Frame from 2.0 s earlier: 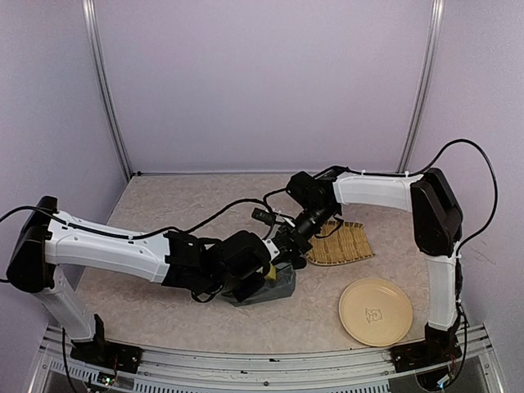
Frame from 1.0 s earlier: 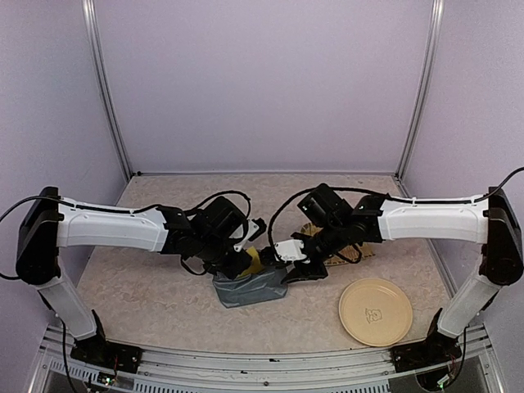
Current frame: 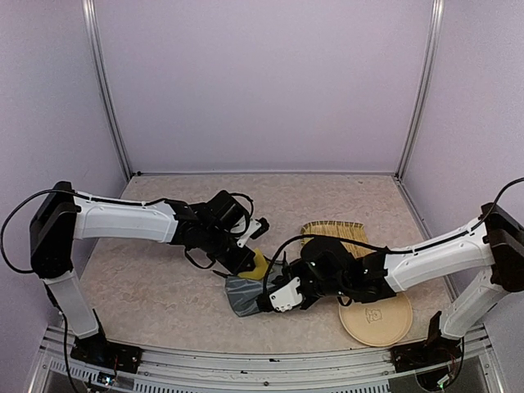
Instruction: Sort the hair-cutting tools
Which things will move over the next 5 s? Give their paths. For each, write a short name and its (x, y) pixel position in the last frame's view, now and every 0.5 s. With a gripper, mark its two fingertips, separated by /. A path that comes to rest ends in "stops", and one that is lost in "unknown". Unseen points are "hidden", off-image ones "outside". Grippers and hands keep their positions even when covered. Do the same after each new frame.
gray zipper pouch: (257, 288) (261, 294) (269, 298) (280, 304) (280, 304) (281, 305) (281, 305) (281, 305) (281, 306) (281, 306) (276, 301)
yellow sponge: (253, 265) (255, 273) (260, 278) (273, 288) stops
robot's left gripper: (252, 267)/(252, 268) (261, 280)/(261, 280) (263, 282)/(264, 283) (270, 289)/(282, 295) (253, 260)/(272, 268) (239, 291)/(255, 295) (242, 297)/(255, 300) (243, 299)/(255, 302) (241, 301)/(254, 304) (251, 305)/(258, 307) (255, 292)/(255, 292)
robot's right gripper: (274, 283)/(274, 282) (275, 276)/(275, 276) (288, 277)/(283, 252) (306, 248)/(305, 227) (302, 250)/(298, 230) (282, 258)/(276, 240) (278, 282)/(270, 266) (274, 285)/(271, 280) (277, 286)/(275, 282) (278, 287)/(276, 283) (282, 290)/(280, 286)

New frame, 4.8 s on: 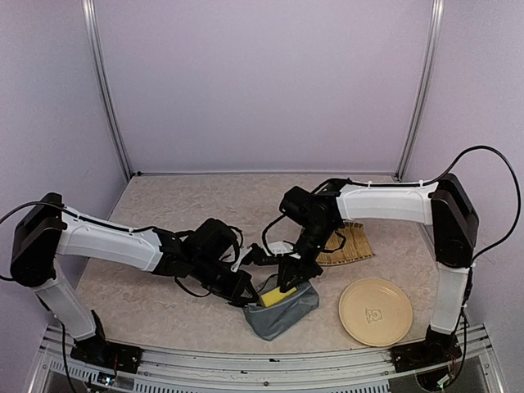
gray zipper pouch: (280, 306) (270, 292) (263, 281) (263, 275) (263, 271) (264, 269) (265, 268) (269, 269) (277, 272) (282, 275) (282, 278)
yellow sponge: (278, 295) (269, 280) (264, 268) (264, 264) (264, 261) (265, 259) (267, 258) (270, 259) (274, 261) (278, 263) (277, 265)
robot's left gripper: (256, 298)/(257, 299) (250, 285)/(250, 285) (240, 269)/(255, 271) (251, 259)/(264, 263) (231, 234)/(257, 244) (243, 251)/(266, 263) (249, 259)/(265, 267) (256, 261)/(265, 264) (266, 265)/(269, 265) (271, 269)/(273, 269) (270, 269)/(272, 269)
robot's right gripper: (282, 291)/(280, 287) (273, 278)/(273, 274) (265, 268)/(266, 263) (268, 267)/(269, 262) (271, 259)/(272, 254) (272, 255)/(273, 250) (273, 255)/(273, 250) (274, 256)/(275, 250) (291, 255)/(291, 245) (299, 268)/(297, 250) (300, 276)/(297, 259)

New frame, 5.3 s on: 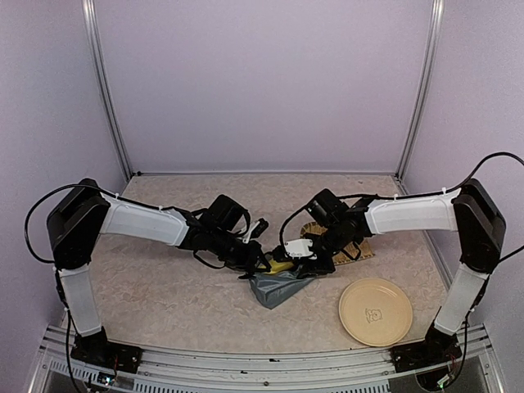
gray zipper pouch: (281, 279) (281, 276) (282, 271) (280, 272) (278, 272) (278, 273) (278, 273) (270, 268) (261, 263) stops
yellow sponge: (277, 266) (278, 262) (280, 258) (277, 261) (273, 264) (273, 265) (273, 265) hidden hidden hidden (259, 254)
robot's left gripper: (267, 270)/(269, 270) (263, 269)/(265, 269) (268, 263)/(271, 263) (245, 240)/(269, 251) (176, 172)/(213, 173) (213, 274)/(228, 271) (239, 297)/(249, 290) (243, 290)/(244, 290) (222, 261)/(222, 261) stops
robot's right gripper: (299, 278)/(296, 265) (296, 274)/(295, 272) (295, 256)/(295, 254) (291, 255)/(291, 243) (297, 213)/(305, 179) (302, 226)/(306, 204) (302, 230)/(304, 209) (295, 238)/(295, 221) (249, 252)/(248, 241) (240, 251)/(238, 240) (235, 258)/(233, 249)

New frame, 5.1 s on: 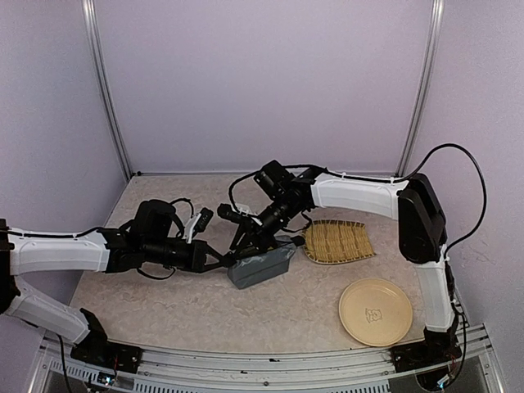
robot's left gripper: (225, 261)/(225, 261) (225, 263)/(225, 263) (225, 264)/(225, 264) (219, 262)/(220, 262) (213, 261)/(220, 261) (222, 261)/(224, 261) (226, 262)/(226, 262) (224, 262)/(227, 262) (227, 266)/(233, 265) (232, 273)/(236, 272) (236, 277)/(236, 277)
robot's right gripper: (235, 258)/(232, 250) (231, 260)/(228, 253) (230, 259)/(229, 257) (229, 255)/(229, 255) (229, 255)/(229, 255) (229, 256)/(229, 256) (233, 248)/(232, 246) (240, 257)/(239, 254) (241, 258)/(241, 255) (241, 269)/(241, 264) (244, 274)/(244, 266)

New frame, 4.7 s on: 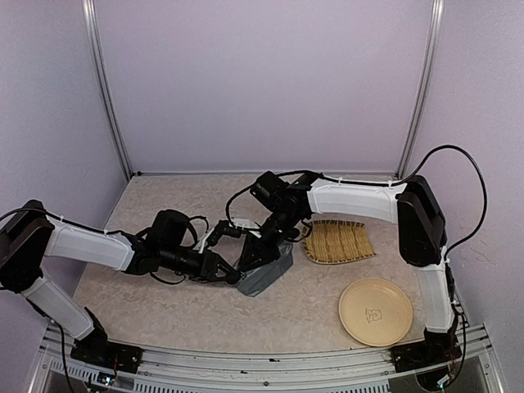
robot's right gripper: (242, 271)/(241, 266) (244, 277)/(243, 269) (242, 279)/(242, 270) (243, 270)/(243, 268) (243, 271)/(243, 267) (243, 266)/(243, 262) (244, 278)/(244, 271) (242, 280)/(242, 275) (248, 278)/(248, 277) (242, 275)/(242, 270) (240, 282)/(240, 275)

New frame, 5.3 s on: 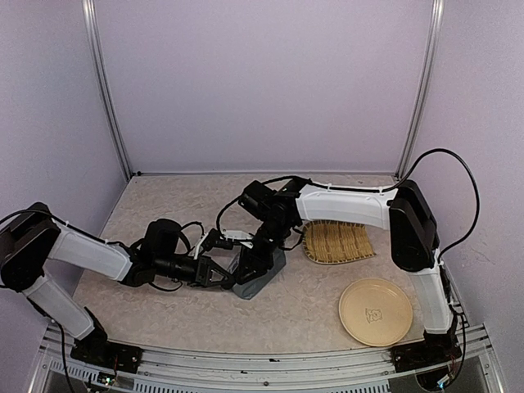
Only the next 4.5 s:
gray zipper pouch: (257, 269) (256, 270) (256, 272) (255, 273) (254, 273) stops
robot's right gripper: (240, 282)/(241, 274) (239, 281)/(240, 276) (240, 282)/(240, 281) (246, 278)/(246, 278) (241, 278)/(241, 272) (238, 280)/(238, 274) (237, 288)/(236, 281) (237, 285)/(237, 284) (239, 281)/(239, 280) (236, 275)/(236, 272)

